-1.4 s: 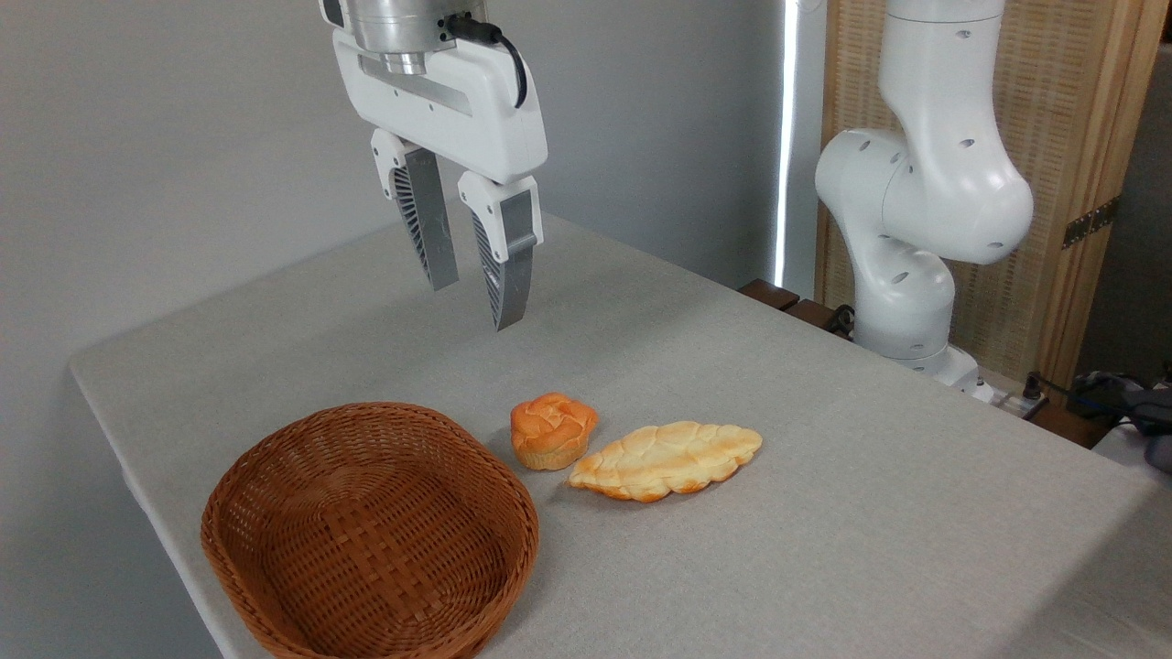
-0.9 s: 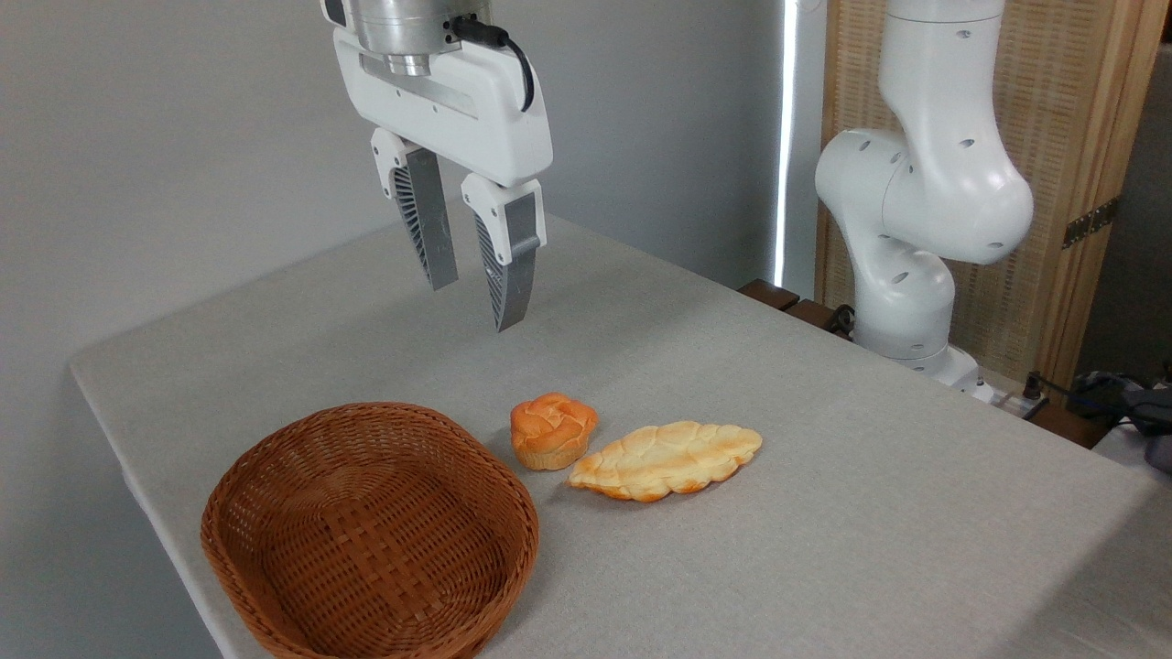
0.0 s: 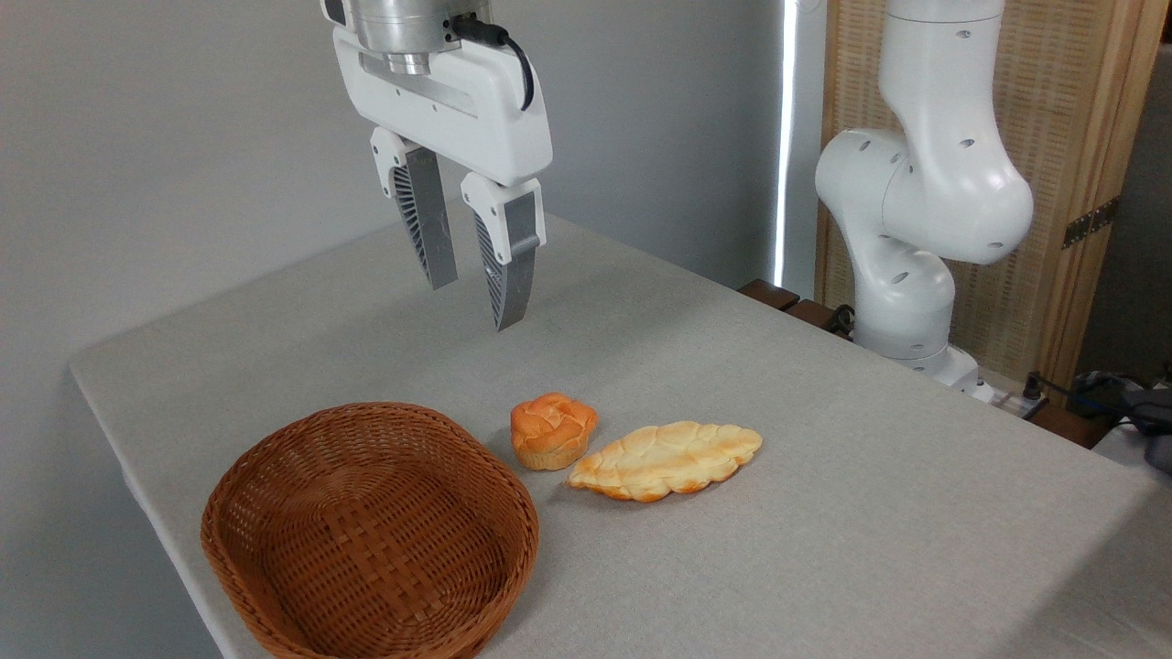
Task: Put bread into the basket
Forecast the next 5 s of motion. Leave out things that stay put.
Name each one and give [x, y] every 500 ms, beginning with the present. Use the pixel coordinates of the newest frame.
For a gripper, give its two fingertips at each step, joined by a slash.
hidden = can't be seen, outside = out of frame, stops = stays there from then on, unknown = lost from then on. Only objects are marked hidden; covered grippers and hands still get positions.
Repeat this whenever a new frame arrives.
round orange-topped bread bun: [553, 430] [553, 430] [553, 430] [553, 430] [553, 430] [553, 430] [553, 430] [553, 430] [553, 430] [555, 430] [479, 432]
robot gripper: [511, 326]/[445, 286] [511, 326]/[445, 286] [511, 326]/[445, 286] [522, 357]/[479, 310] [533, 389]/[514, 335] [543, 427]/[538, 367] [549, 448]/[547, 388] [546, 458]/[551, 397] [544, 456]/[557, 405] [546, 447]/[555, 416] [476, 447]/[475, 416]

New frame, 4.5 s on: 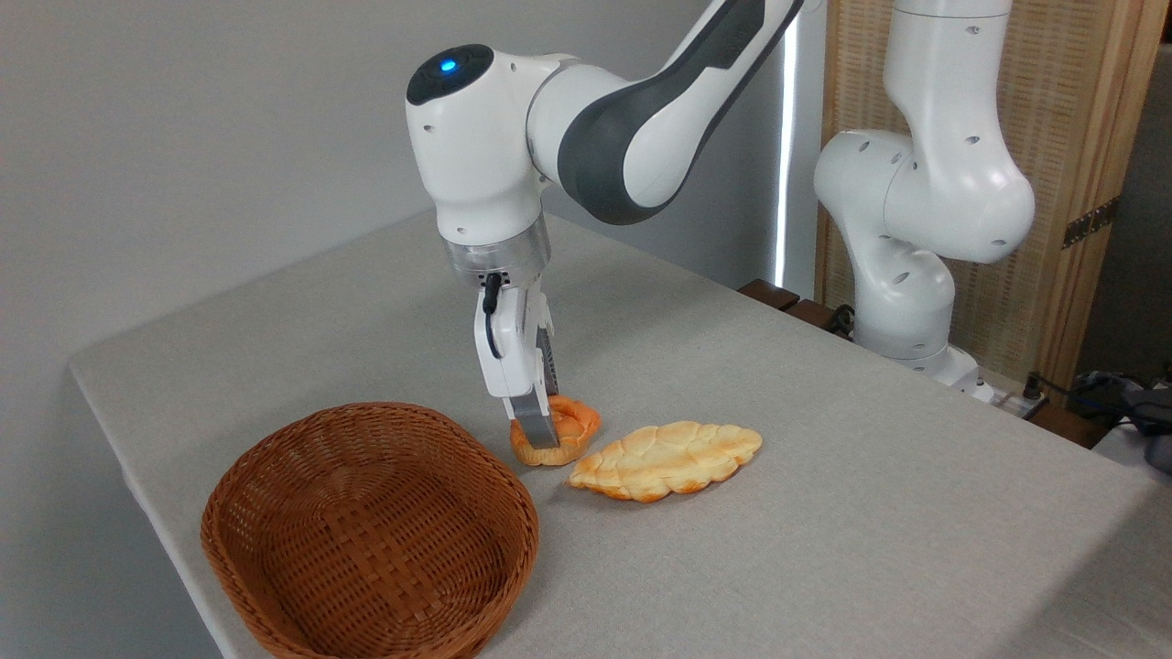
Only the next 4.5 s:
round orange-topped bread bun: [555, 430] [479, 432] [403, 434] [339, 439] [335, 466] [359, 518] stops
robot gripper: [546, 447]/[555, 416] [476, 447]/[475, 416] [406, 448]/[395, 417] [345, 452]/[328, 420] [337, 472]/[318, 428] [339, 487]/[315, 425] [374, 419]/[335, 359] [505, 353]/[452, 317] [507, 353]/[443, 317] [507, 353]/[438, 317]

